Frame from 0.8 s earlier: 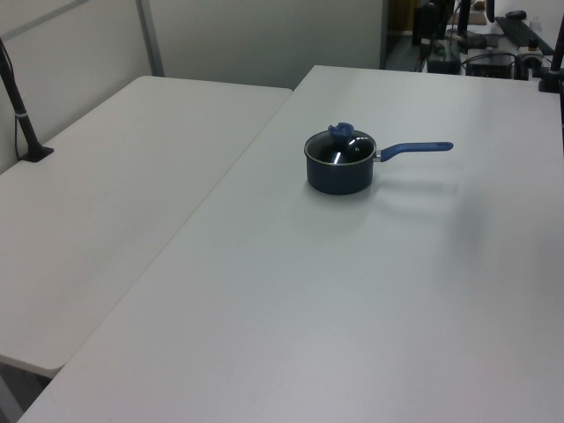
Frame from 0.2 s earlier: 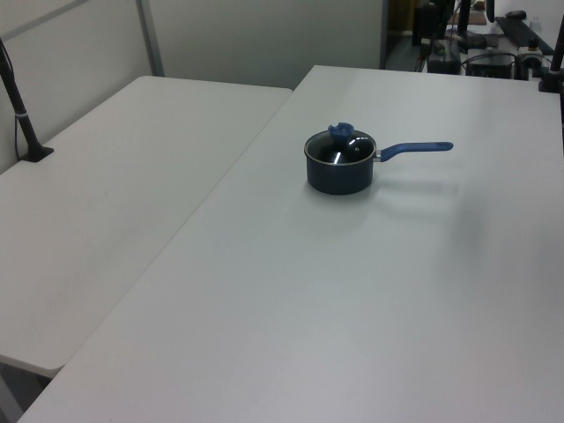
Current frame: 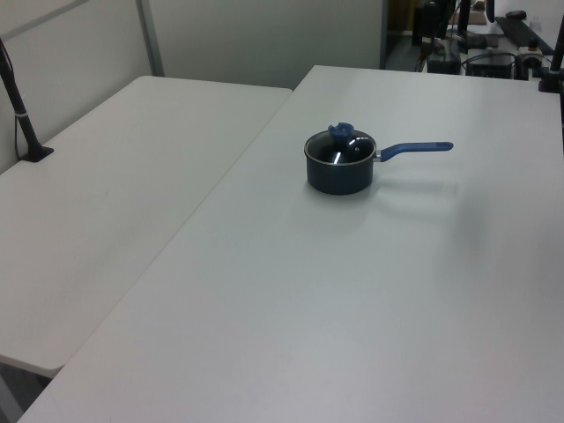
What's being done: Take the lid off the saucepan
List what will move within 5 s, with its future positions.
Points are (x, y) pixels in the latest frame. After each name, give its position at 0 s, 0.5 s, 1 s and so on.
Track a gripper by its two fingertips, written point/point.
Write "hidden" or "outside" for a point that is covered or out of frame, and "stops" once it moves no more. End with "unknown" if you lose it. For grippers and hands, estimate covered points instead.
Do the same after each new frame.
glass lid with blue knob: (340, 145) (340, 145) (340, 145) (340, 145) (340, 145) (340, 145) (339, 145) (341, 132) (390, 103) (463, 89) (499, 96)
gripper: (440, 38)/(427, 53) (420, 43)/(404, 58) (384, 69)/(360, 80) (359, 118)/(329, 129) (355, 126)/(324, 135) (352, 130)/(326, 139) (349, 130)/(328, 137) (349, 118)/(327, 126) (392, 86)/(375, 98) (465, 66)/(460, 80) (498, 74)/(502, 85)

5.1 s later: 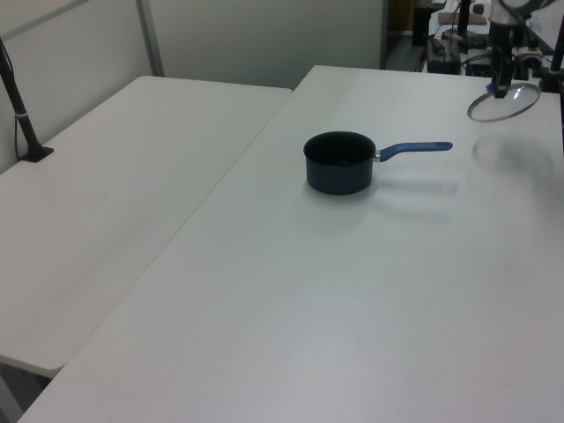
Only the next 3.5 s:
glass lid with blue knob: (503, 101) (472, 128) (455, 146) stops
gripper: (497, 84)/(501, 95) (467, 112)/(468, 124) (454, 130)/(454, 142) (457, 119)/(456, 135) (466, 53)/(451, 64) (457, 39)/(432, 48) (440, 36)/(424, 53) (439, 35)/(424, 52)

